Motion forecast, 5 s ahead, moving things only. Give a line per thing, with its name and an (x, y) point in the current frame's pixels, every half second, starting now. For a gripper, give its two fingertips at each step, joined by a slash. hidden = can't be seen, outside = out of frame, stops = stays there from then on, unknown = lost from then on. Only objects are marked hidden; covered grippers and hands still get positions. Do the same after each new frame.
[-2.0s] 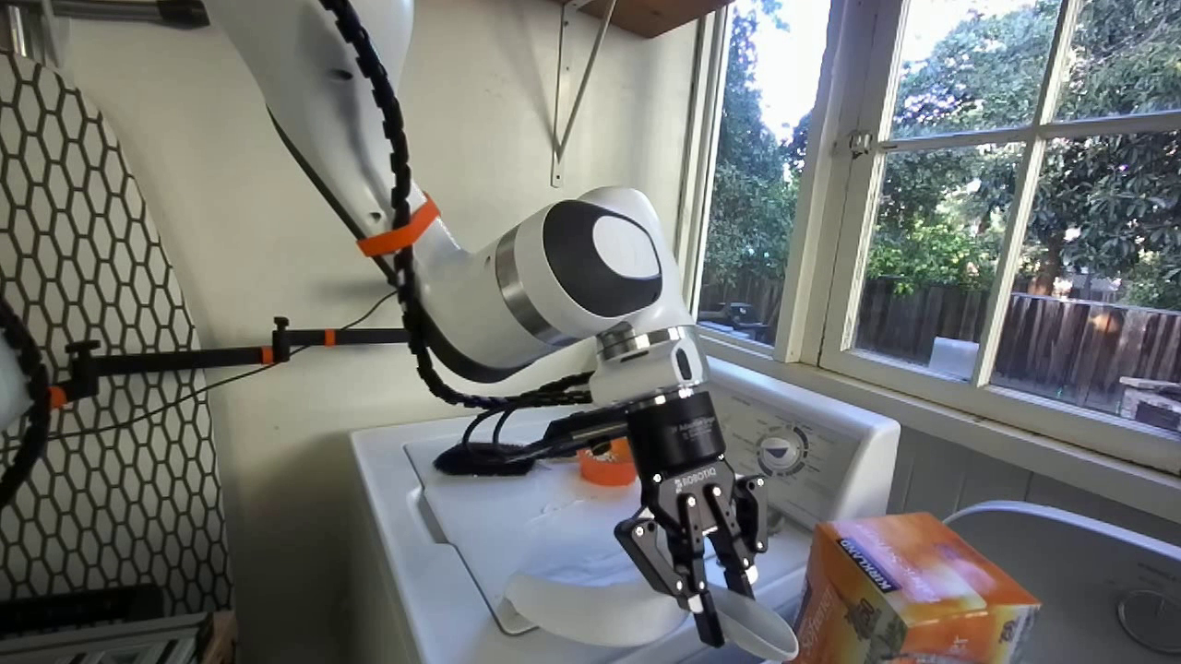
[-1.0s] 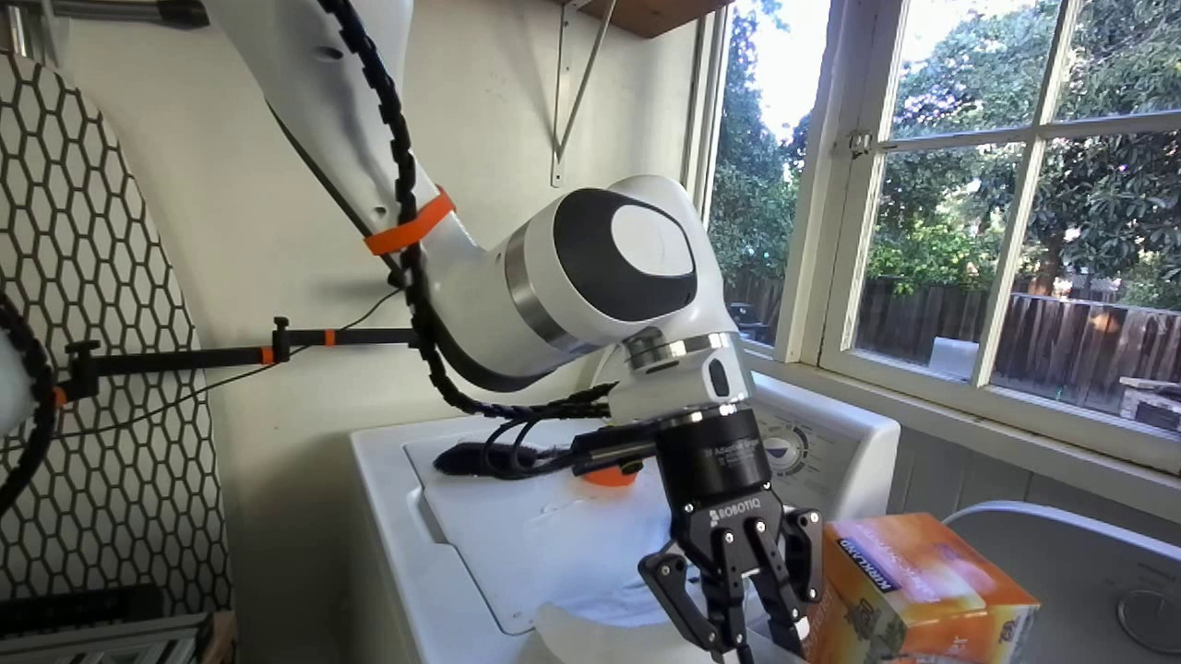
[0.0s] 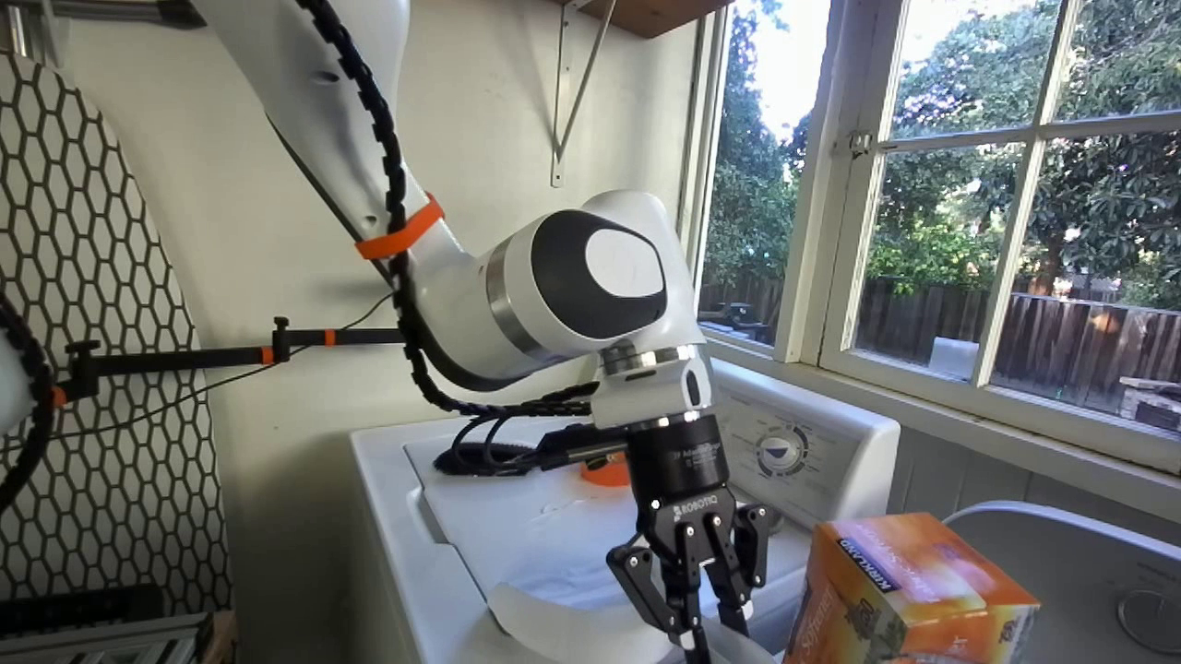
translucent white dustpan: (618, 609) (609, 599) (600, 590) (593, 578) (589, 564) (586, 554) (584, 545) (588, 545) (602, 561) (617, 578) (620, 584)
gripper: outside/(741, 660) outside/(730, 657) outside/(717, 649) (662, 640)/(696, 625) (653, 625)/(685, 611) (654, 610)/(684, 597) (658, 596)/(685, 582) (658, 588)/(684, 574) (679, 612)/(706, 597) (700, 637)/(729, 620) (703, 643)/(733, 627)

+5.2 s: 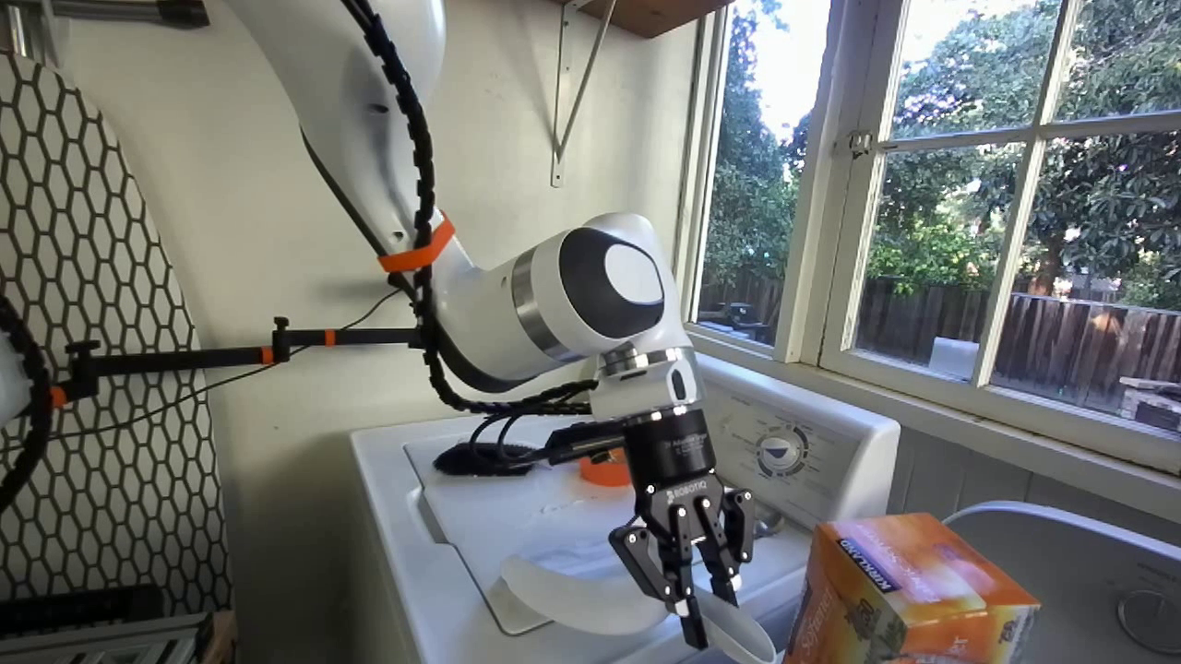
translucent white dustpan: (620, 585) (604, 586) (590, 581) (584, 586) (578, 590) stops
gripper: (702, 643)/(732, 627) (691, 648)/(720, 632) (672, 658)/(703, 644) outside/(696, 662) outside outside outside outside/(722, 655) (661, 648)/(742, 618) (691, 562)/(773, 539) (694, 469)/(761, 450)

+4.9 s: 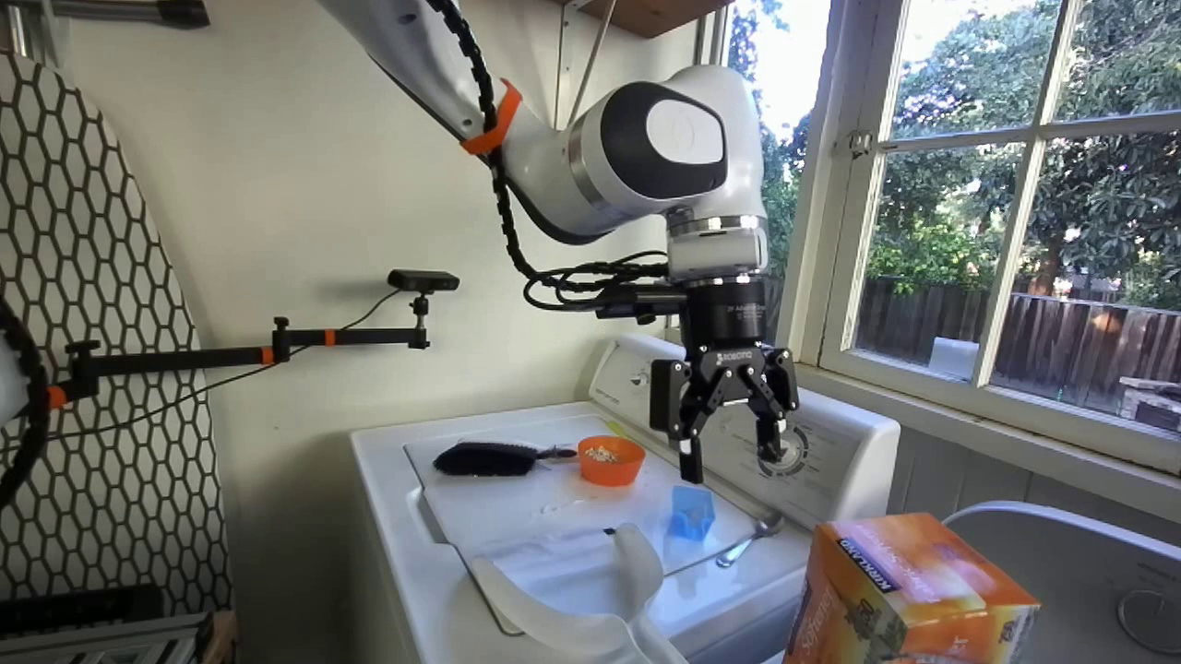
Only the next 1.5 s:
gripper: (699, 486)/(770, 467) (682, 446)/(740, 429) (684, 445)/(740, 428) (686, 427)/(720, 403)

